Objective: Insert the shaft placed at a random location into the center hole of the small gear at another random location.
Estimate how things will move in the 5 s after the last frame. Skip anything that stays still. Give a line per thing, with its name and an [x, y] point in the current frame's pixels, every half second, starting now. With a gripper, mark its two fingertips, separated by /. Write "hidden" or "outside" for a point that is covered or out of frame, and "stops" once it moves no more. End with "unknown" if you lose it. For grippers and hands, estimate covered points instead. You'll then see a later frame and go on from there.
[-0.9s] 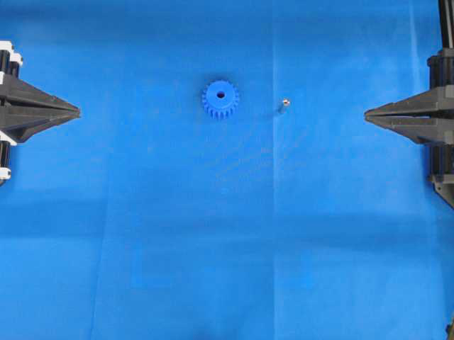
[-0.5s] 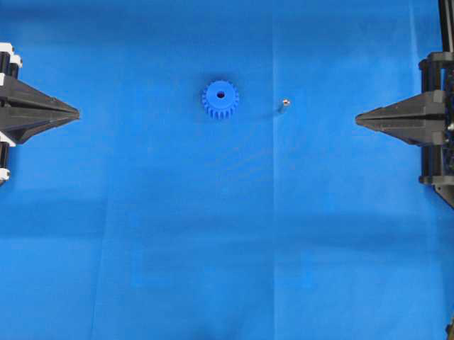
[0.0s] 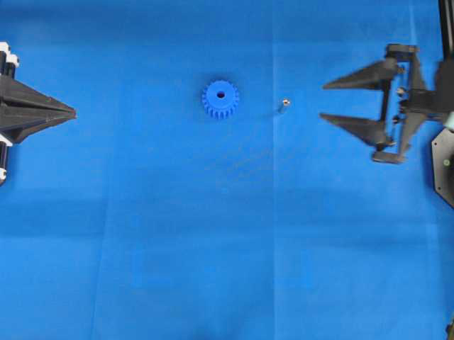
small metal shaft: [285, 105] [285, 105] [285, 105] [285, 105] [285, 105] [263, 97] [241, 90] [219, 82] [217, 84] [220, 88] [223, 94]
robot's right gripper: [321, 116]/[326, 83] [284, 122]/[295, 84] [277, 115]/[291, 82] [282, 103]/[284, 99] [284, 100]/[285, 96] [288, 95]/[289, 91] [252, 87]/[254, 82] [212, 79]/[214, 75] [212, 82]/[213, 78] [213, 86]/[214, 82] [216, 91]/[218, 88]

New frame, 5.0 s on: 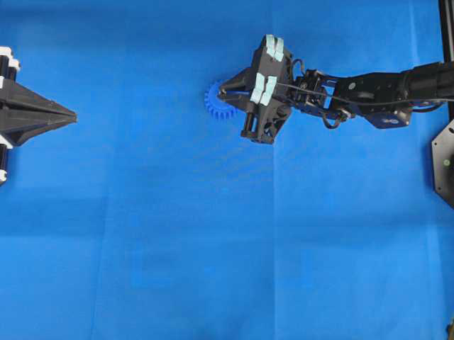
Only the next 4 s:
robot's right gripper: [216, 91]/[218, 87] [217, 93]/[218, 89] [214, 101]/[221, 82] [211, 108]/[224, 73] [215, 97]/[228, 57] [224, 103]/[236, 63] [274, 122]/[283, 80] [295, 126]/[303, 84] [295, 126]/[303, 84]

